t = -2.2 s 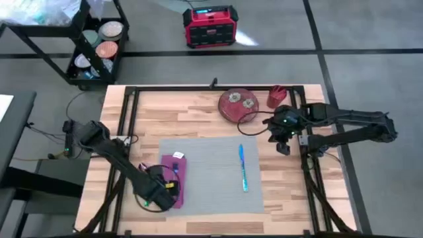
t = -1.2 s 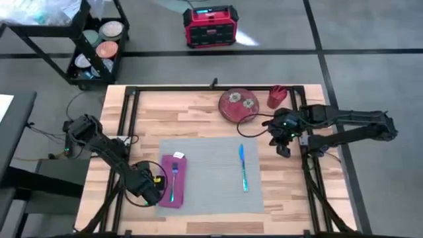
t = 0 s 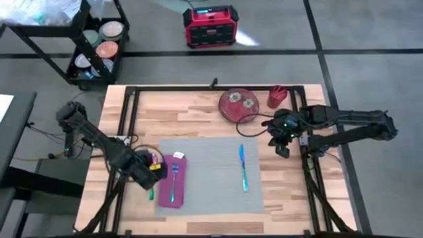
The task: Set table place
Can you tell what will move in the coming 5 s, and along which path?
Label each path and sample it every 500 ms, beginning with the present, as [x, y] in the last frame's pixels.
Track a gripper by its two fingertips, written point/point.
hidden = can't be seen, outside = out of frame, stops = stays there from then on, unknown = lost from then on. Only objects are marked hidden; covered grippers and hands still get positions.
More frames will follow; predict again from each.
iridescent spoon: [153, 177] [196, 171] [240, 164] [254, 159] [247, 170] [249, 168] [250, 165] stops
left gripper: [155, 178]/[151, 178] [198, 172]/[195, 172] [242, 166]/[238, 166] [256, 161]/[252, 160] [249, 171]/[245, 171] [251, 169]/[248, 169] [252, 167]/[249, 167] stops
right gripper: [268, 145]/[261, 124] [275, 144]/[269, 125] [283, 144]/[278, 126] [284, 143]/[280, 126] [284, 148]/[280, 132] [284, 150]/[280, 134] [284, 151]/[280, 135] [284, 151]/[280, 135] [283, 152]/[279, 136] stops

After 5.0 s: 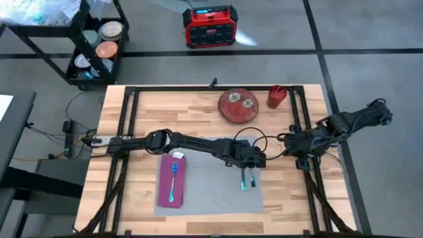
left gripper: [254, 165]/[247, 165] [248, 147]/[240, 147] [233, 126]/[227, 128] [218, 104]/[215, 109] [215, 99]/[214, 105] [222, 104]/[221, 109] [222, 104]/[221, 110] [218, 101]/[217, 108] [218, 101]/[216, 108] stops
right gripper: [283, 155]/[278, 138] [276, 141]/[275, 128] [268, 132]/[269, 120] [260, 123]/[262, 112] [254, 115]/[256, 107] [250, 107]/[250, 103] [249, 105]/[247, 103] [249, 106]/[248, 104] [248, 108]/[247, 105] [248, 109]/[246, 106] [245, 112]/[244, 108]

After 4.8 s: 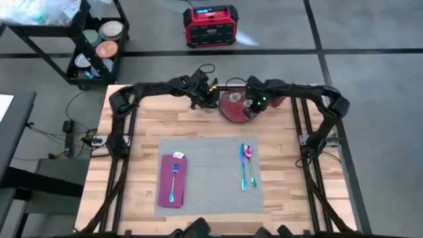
red plate with flowers: [239, 106] [237, 106] [231, 108] [229, 108] [229, 108] [229, 108] [229, 108] [229, 110] [226, 120] [224, 130] [221, 143]
left gripper: [217, 101]/[214, 108] [214, 101]/[211, 108] [209, 101]/[205, 108] [213, 95]/[211, 101] [213, 97]/[211, 104] [213, 100]/[211, 106] [214, 103]/[213, 107] [215, 106]/[214, 110] [212, 114]/[211, 117] [210, 122]/[208, 125] [207, 133]/[205, 136]
right gripper: [247, 110]/[246, 107] [241, 114]/[240, 110] [231, 116]/[229, 113] [231, 106]/[229, 104] [235, 105]/[233, 102] [237, 106]/[235, 103] [237, 106]/[235, 103] [240, 106]/[238, 103] [251, 102]/[249, 96] [262, 99]/[260, 90] [268, 97]/[266, 87]

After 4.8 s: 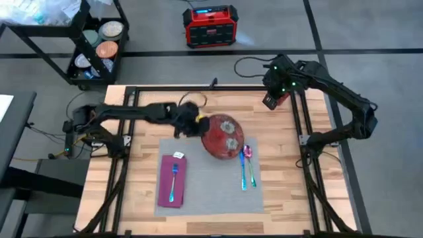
red plate with flowers: [222, 136] [219, 152] [215, 168] [215, 171] stops
red cup: [280, 94] hidden hidden hidden hidden hidden [280, 94] hidden hidden [272, 104] hidden
left gripper: [208, 126]/[207, 130] [204, 143]/[203, 146] [200, 159]/[199, 162] [200, 163]/[199, 166] [200, 163]/[199, 167] [198, 163]/[197, 173] [198, 155]/[197, 165] [199, 146]/[194, 152] [200, 137]/[194, 143] [196, 133]/[189, 138] [193, 132]/[186, 136]
right gripper: [268, 97]/[266, 87] [268, 99]/[266, 88] [268, 101]/[265, 90] [268, 104]/[265, 92] [268, 106]/[264, 94] [271, 110]/[266, 99] [273, 103]/[277, 95] [273, 99]/[284, 94] [274, 97]/[286, 95] [267, 105]/[281, 103] [255, 116]/[269, 115]

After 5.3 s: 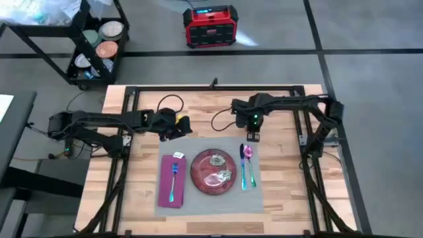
left gripper: [192, 131]/[185, 135] [199, 121]/[196, 124] [138, 91]/[124, 120] [149, 103]/[142, 121] [159, 115]/[159, 122] [162, 119]/[163, 123] stops
right gripper: [247, 122]/[261, 122] [245, 122]/[263, 121] [309, 117]/[303, 107] [290, 123]/[287, 116] [271, 130]/[270, 124] [267, 133]/[267, 127] stops

